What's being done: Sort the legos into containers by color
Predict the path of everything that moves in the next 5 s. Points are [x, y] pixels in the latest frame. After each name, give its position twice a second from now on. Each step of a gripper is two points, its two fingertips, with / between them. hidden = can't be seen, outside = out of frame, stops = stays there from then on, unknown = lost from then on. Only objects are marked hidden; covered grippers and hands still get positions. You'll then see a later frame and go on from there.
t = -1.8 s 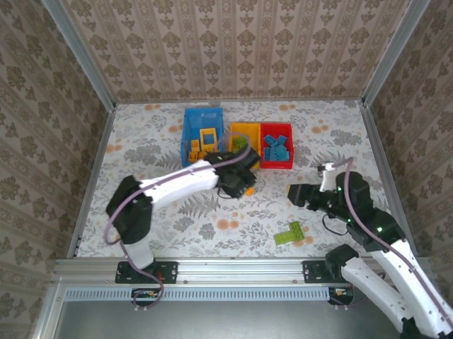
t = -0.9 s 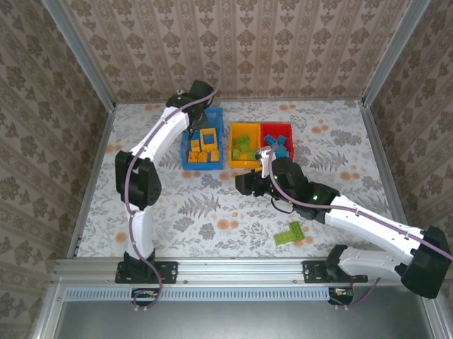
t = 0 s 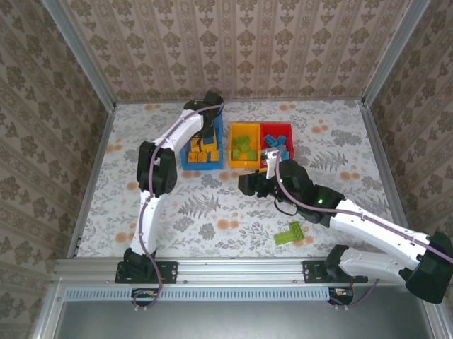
green lego brick: [297, 230] [297, 230] [297, 230] [297, 230] [296, 229] [295, 220] [276, 186] [244, 154] stops
robot's left gripper: [190, 134]/[199, 134] [192, 133]/[205, 133] [206, 142]/[224, 143] [241, 206]/[257, 214] [244, 211]/[259, 219] [245, 210]/[260, 218] [223, 187]/[241, 191] [209, 173]/[228, 173] [211, 176]/[230, 176] [227, 189]/[244, 195] [264, 221]/[273, 240]
robot's right gripper: [239, 177]/[256, 172] [245, 179]/[262, 175] [283, 200]/[303, 205] [288, 222]/[308, 226] [287, 224]/[302, 227] [292, 224]/[300, 226] [273, 177]/[281, 179] [241, 142]/[249, 143] [236, 143]/[249, 144] [251, 139]/[267, 141] [297, 191]/[314, 198]

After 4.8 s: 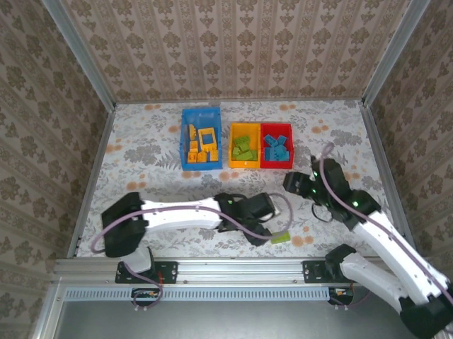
green lego brick: [280, 237] hidden hidden hidden hidden hidden hidden [251, 143] stops
robot's left gripper: [252, 218]/[264, 235] [270, 222]/[277, 242] [277, 229]/[280, 240] [276, 229]/[278, 236] [248, 182]/[254, 186] [244, 141]/[251, 141] [244, 141]/[251, 141] [243, 143]/[256, 141] [216, 134]/[240, 128] [119, 185]/[146, 174] [128, 178]/[153, 173]
robot's right gripper: [287, 178]/[304, 183] [308, 203]/[325, 212] [312, 205]/[330, 214] [311, 203]/[328, 212] [287, 185]/[302, 192] [270, 167]/[285, 173] [268, 161]/[282, 166] [268, 160]/[282, 166] [276, 161]/[300, 167] [309, 175]/[337, 179] [311, 168]/[337, 171]

